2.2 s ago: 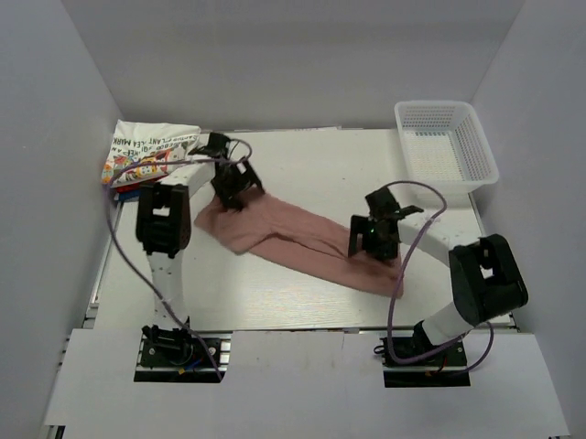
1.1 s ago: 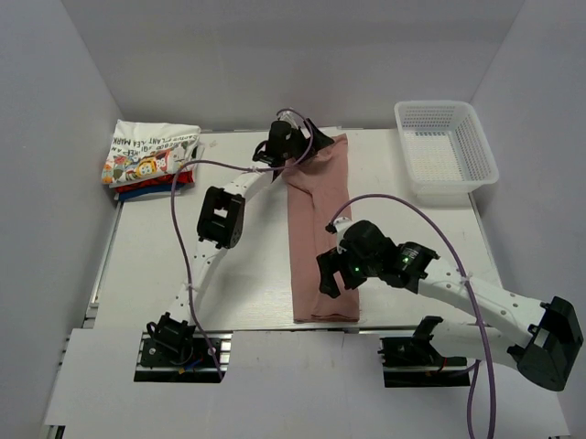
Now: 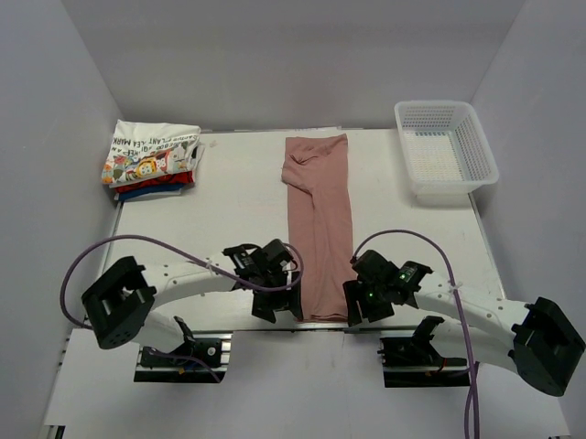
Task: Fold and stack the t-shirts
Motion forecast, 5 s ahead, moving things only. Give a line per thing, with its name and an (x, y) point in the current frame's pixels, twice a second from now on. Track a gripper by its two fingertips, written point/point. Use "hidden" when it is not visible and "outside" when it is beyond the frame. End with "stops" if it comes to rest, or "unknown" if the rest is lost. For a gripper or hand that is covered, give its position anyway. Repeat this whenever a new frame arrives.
pink t-shirt with pixel print: (320, 229) (320, 229) (319, 221) (319, 200) (318, 193) (315, 191) (315, 191) (316, 191) (316, 191) (317, 196) (320, 206)
robot's left gripper: (276, 321)/(302, 318) (300, 321)/(304, 321) (307, 304)/(307, 304) (300, 230)/(300, 230) (294, 200)/(294, 200) (280, 195)/(305, 187) (263, 224)/(290, 217) (275, 244)/(297, 241) (283, 247)/(292, 246) (287, 249)/(287, 249) (285, 253)/(285, 253)
robot's right gripper: (349, 323)/(368, 320) (348, 316)/(357, 314) (348, 298)/(348, 298) (336, 226)/(336, 226) (336, 202)/(336, 202) (323, 192)/(348, 196) (320, 211)/(345, 214) (327, 245)/(350, 247) (335, 243)/(345, 244) (340, 245)/(340, 245) (344, 260)/(344, 260)

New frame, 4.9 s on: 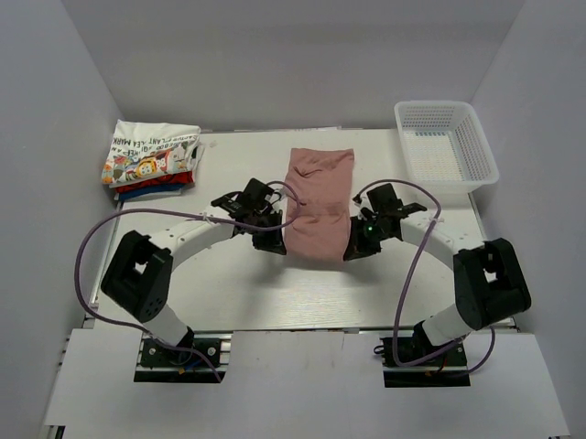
pink t-shirt with pixel print: (320, 205) (320, 208) (321, 198) (323, 187) (323, 185) (323, 185) (323, 186) (323, 187) (324, 187) (328, 188) (321, 188)
robot's left gripper: (285, 252)/(285, 252) (288, 226)/(288, 226) (298, 163)/(298, 163) (301, 147)/(301, 147) (286, 144)/(308, 137) (306, 169)/(328, 163) (306, 184)/(327, 177) (289, 171)/(313, 167) (292, 181)/(314, 178) (305, 183)/(313, 183) (302, 178)/(302, 178)
robot's right gripper: (344, 258)/(344, 258) (347, 226)/(347, 226) (354, 193)/(354, 193) (357, 159)/(357, 159) (344, 146)/(365, 151) (326, 191)/(342, 198) (326, 201)/(343, 209) (341, 179)/(361, 181) (348, 196)/(371, 198) (353, 200)/(376, 201) (358, 208)/(383, 207)

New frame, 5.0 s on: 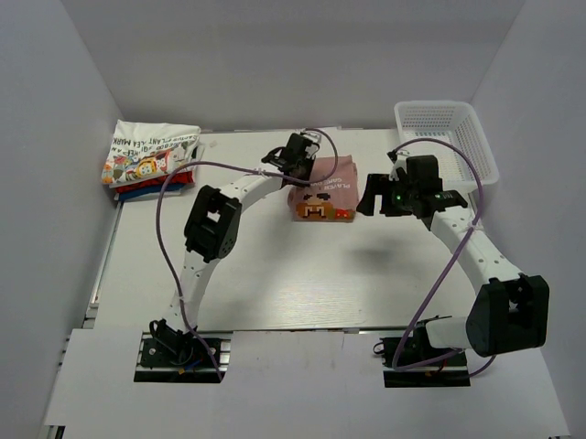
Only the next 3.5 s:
pink t-shirt with pixel print: (324, 189) (257, 160) (212, 144) (194, 134) (169, 131) (157, 137) (155, 145) (154, 148)
robot's left gripper: (304, 180)/(304, 180) (251, 137)/(252, 137) (196, 119)/(196, 119) (183, 108)/(183, 109) (142, 105)/(142, 105) (133, 119)/(133, 119) (118, 105)/(148, 110) (205, 144)/(231, 143)
robot's right gripper: (358, 208)/(383, 207) (363, 209)/(388, 209) (363, 209)/(389, 209) (362, 213)/(387, 212) (360, 201)/(386, 203) (365, 192)/(392, 194) (363, 185)/(390, 187) (365, 193)/(391, 198)

